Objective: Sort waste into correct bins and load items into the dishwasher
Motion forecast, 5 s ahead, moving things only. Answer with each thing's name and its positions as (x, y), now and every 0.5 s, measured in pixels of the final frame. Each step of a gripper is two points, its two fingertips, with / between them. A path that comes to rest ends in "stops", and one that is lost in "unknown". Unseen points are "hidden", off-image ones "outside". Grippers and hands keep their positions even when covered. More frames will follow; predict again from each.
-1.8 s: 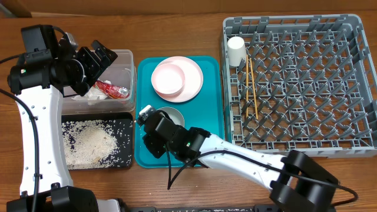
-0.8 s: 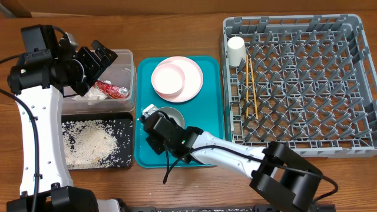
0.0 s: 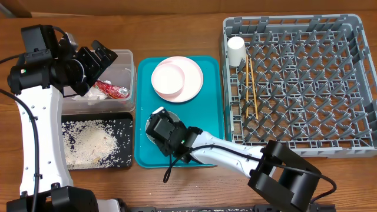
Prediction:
grey bowl: (163, 127) (167, 134) (167, 134) (171, 131) (171, 131) (171, 131) (171, 131) stops
robot's right gripper: (166, 135)/(168, 133) (179, 125)/(181, 124) (156, 130)/(160, 128) (151, 139)/(154, 137) (154, 139)/(157, 137) (153, 139)/(156, 137) (152, 140)/(156, 138) (152, 144)/(155, 142) (153, 142)/(154, 141) stops

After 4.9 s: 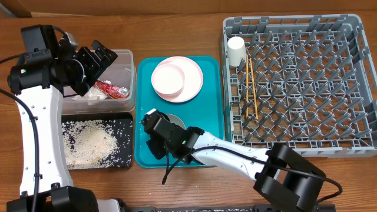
grey bowl: (169, 129) (173, 123) (192, 114) (229, 104) (248, 106) (246, 108) (244, 111) (248, 115) (248, 117) stops
robot's right gripper: (154, 141)/(154, 141) (160, 141)/(160, 141) (183, 116)/(183, 116) (236, 101)/(236, 101) (252, 105)/(252, 105) (248, 106)/(248, 106) (249, 107)/(249, 107) (255, 109)/(255, 110) (261, 106)/(263, 109) (279, 91)/(281, 92) (246, 109)/(246, 109)

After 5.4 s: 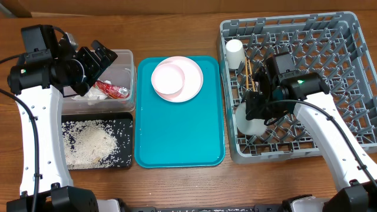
pink bowl: (168, 79) (168, 79) (168, 79) (168, 79) (168, 79) (168, 79) (176, 80) (187, 80) (183, 80) (180, 80) (179, 80)
robot's right gripper: (248, 113)/(248, 113) (261, 108)/(261, 108) (229, 99)/(231, 99) (196, 87)/(204, 84) (167, 73)/(177, 67) (166, 80)/(173, 75) (179, 84)/(183, 81) (200, 78)/(205, 76) (178, 84)/(184, 81) (179, 88)/(185, 85) (180, 88)/(185, 86)

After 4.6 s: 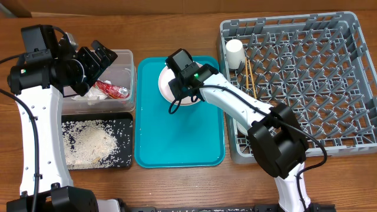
pink bowl: (179, 80) (179, 80) (179, 81) (179, 80) (190, 75) (238, 58) (245, 66) (239, 68) stops
robot's right gripper: (179, 88)/(185, 85) (180, 88)/(185, 86) (181, 90)/(186, 88) (182, 91)/(185, 89) (173, 75)/(173, 75) (247, 54)/(247, 54) (258, 69)/(258, 69) (245, 69)/(245, 69) (244, 70)/(244, 70) stops

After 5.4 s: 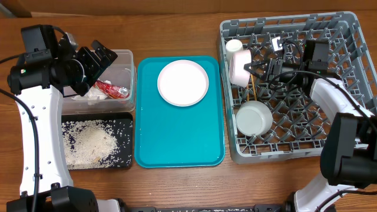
pink bowl: (240, 68) (243, 69) (245, 75) (247, 81) stops
robot's right gripper: (244, 68)/(244, 68) (246, 67)/(246, 67) (271, 61)/(272, 64) (271, 66)/(272, 69) (249, 64)/(254, 65) (194, 84)/(200, 80) (185, 80)/(192, 77) (201, 74)/(211, 71) (204, 76)/(210, 75) (199, 85)/(204, 84) (165, 113)/(170, 111)

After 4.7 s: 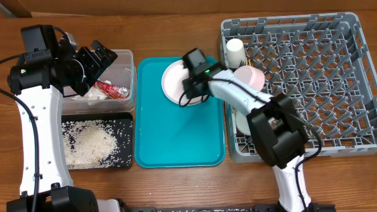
pink plate: (187, 82) (175, 94) (171, 98) (174, 97) (176, 96) (176, 96) (176, 96) (176, 96) (176, 96) (175, 96) (174, 65)
robot's right gripper: (187, 93)/(192, 91) (161, 118)/(166, 115) (178, 81)/(186, 78) (188, 92)/(195, 90) (187, 92)/(194, 90) (190, 84)/(199, 80) (194, 88)/(203, 85) (194, 89)/(203, 86) (195, 91)/(202, 89) (198, 89)/(198, 89) (204, 51)/(204, 51)

